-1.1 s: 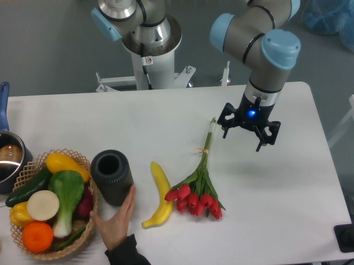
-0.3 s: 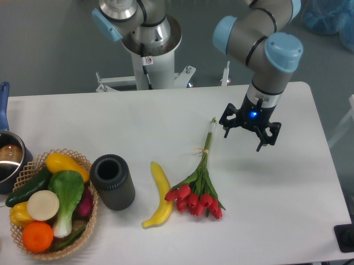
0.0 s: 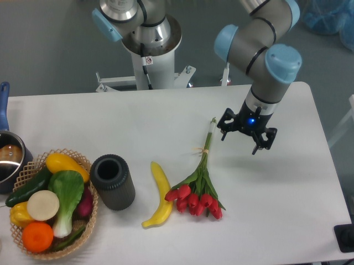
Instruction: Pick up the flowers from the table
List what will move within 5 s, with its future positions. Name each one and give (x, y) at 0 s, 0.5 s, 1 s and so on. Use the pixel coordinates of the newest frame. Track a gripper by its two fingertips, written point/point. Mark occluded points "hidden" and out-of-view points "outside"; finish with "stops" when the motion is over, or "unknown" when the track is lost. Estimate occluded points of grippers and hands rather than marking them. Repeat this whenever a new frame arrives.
bunch of red tulips: (200, 183) (200, 183) (200, 183) (200, 183) (199, 183) (198, 183) (198, 183) (200, 182) (203, 181) (206, 180) (194, 158)
gripper: (252, 151)/(224, 139) (239, 157)/(212, 144) (218, 165)/(192, 152) (213, 174)/(188, 161) (212, 176)/(188, 162) (212, 177)/(188, 164) (207, 176)/(191, 168) (205, 177)/(195, 172) (208, 178)/(198, 172) (214, 172)/(202, 166) (203, 155)/(188, 148)

